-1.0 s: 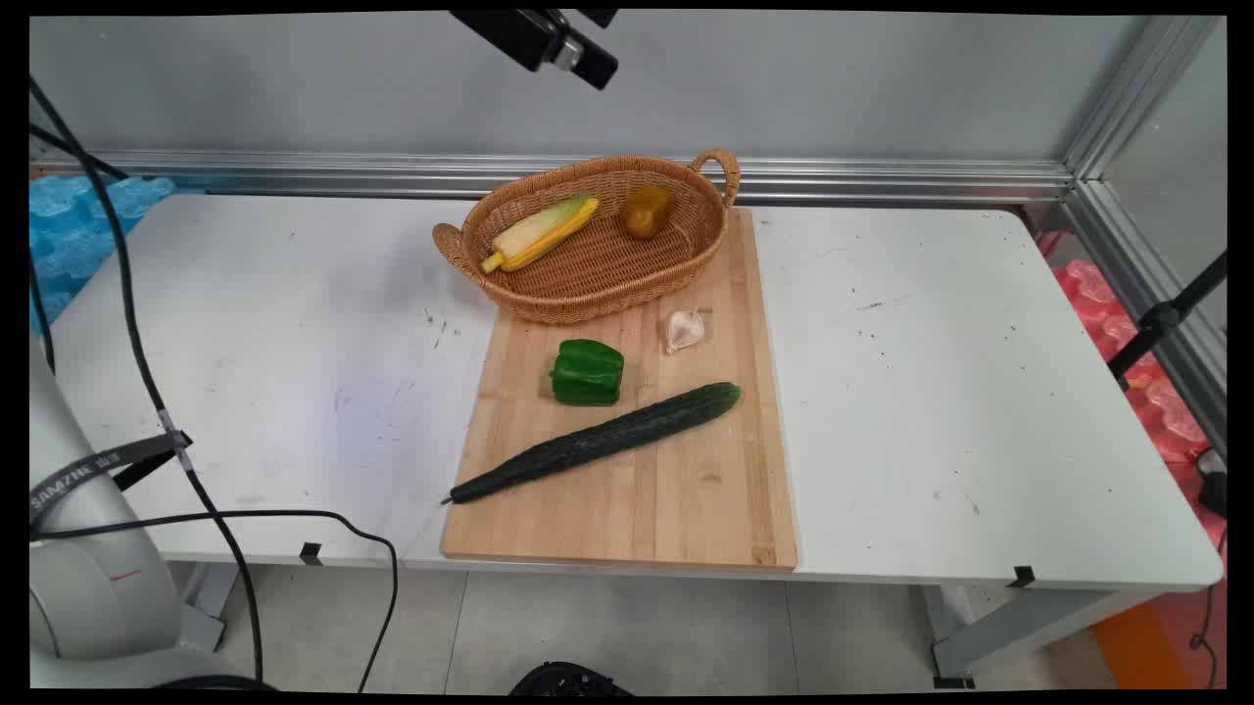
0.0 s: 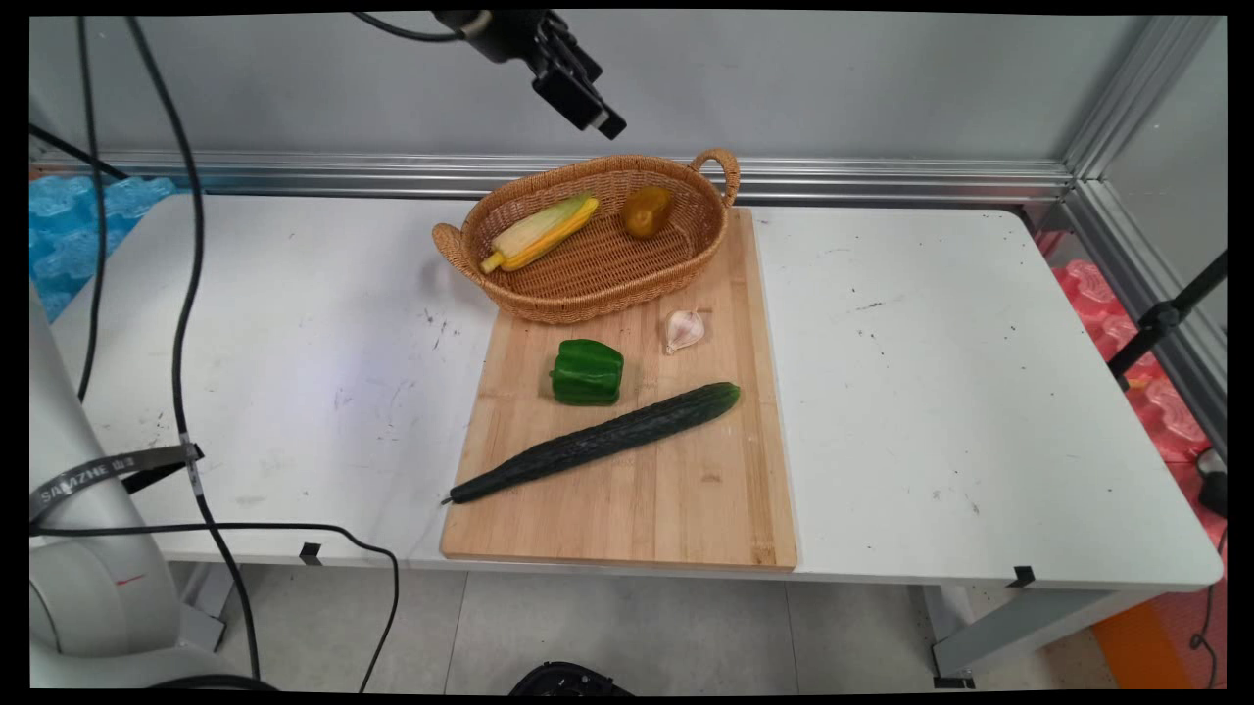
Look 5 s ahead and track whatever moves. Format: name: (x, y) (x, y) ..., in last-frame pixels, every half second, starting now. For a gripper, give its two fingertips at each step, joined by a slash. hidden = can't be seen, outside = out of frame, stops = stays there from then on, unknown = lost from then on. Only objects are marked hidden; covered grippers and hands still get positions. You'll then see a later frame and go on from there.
yellow-brown potato: (647, 211) (647, 211) (647, 211) (647, 211) (647, 211) (645, 210) (643, 208) (628, 193) (625, 174) (634, 194) (646, 229)
black two-finger gripper: (617, 131)/(596, 76) (624, 155)/(597, 106) (636, 177)/(611, 139) (651, 198)/(627, 166) (665, 214)/(637, 185) (668, 218)/(639, 192) (663, 216)/(635, 194) (648, 201)/(622, 180) (640, 189)/(619, 157) (640, 216)/(627, 174) (642, 258)/(638, 205)

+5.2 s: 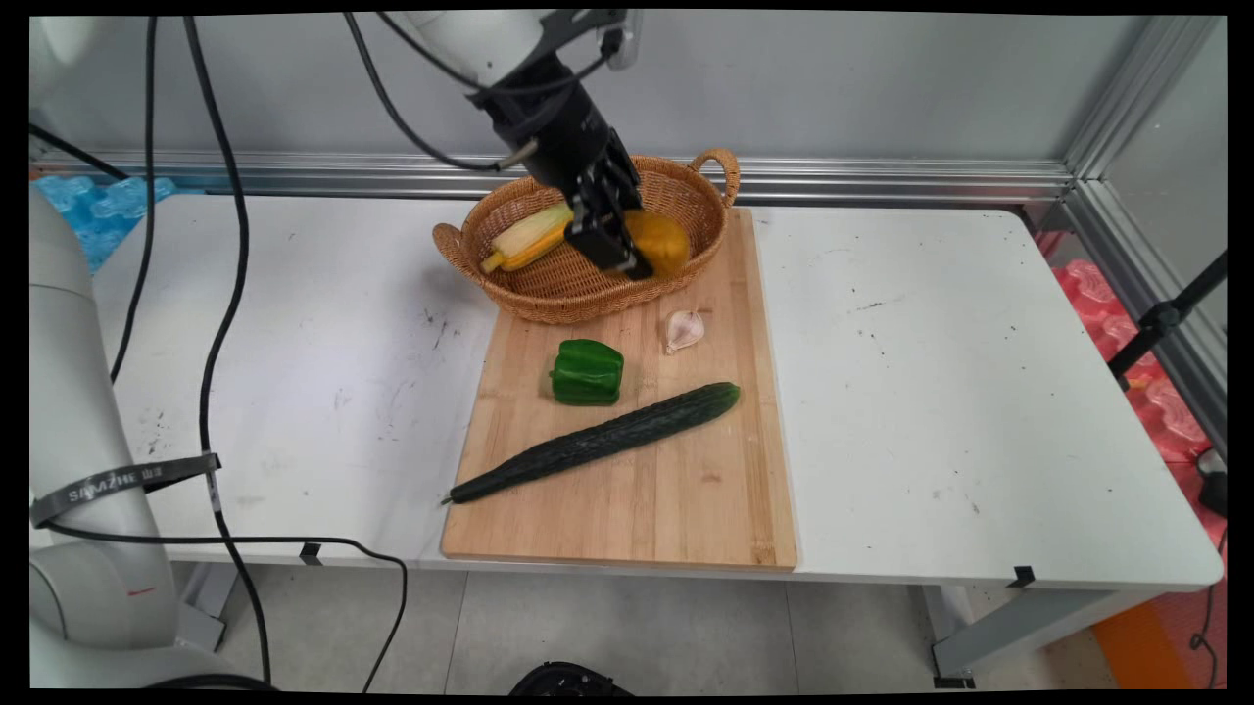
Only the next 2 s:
yellow-brown potato: (651, 243) (668, 316) (684, 388) (687, 442) (690, 476)
black two-finger gripper: (643, 274)/(643, 217) (657, 347)/(668, 291) (670, 418)/(690, 363) (671, 473)/(695, 417) (672, 505)/(698, 452)

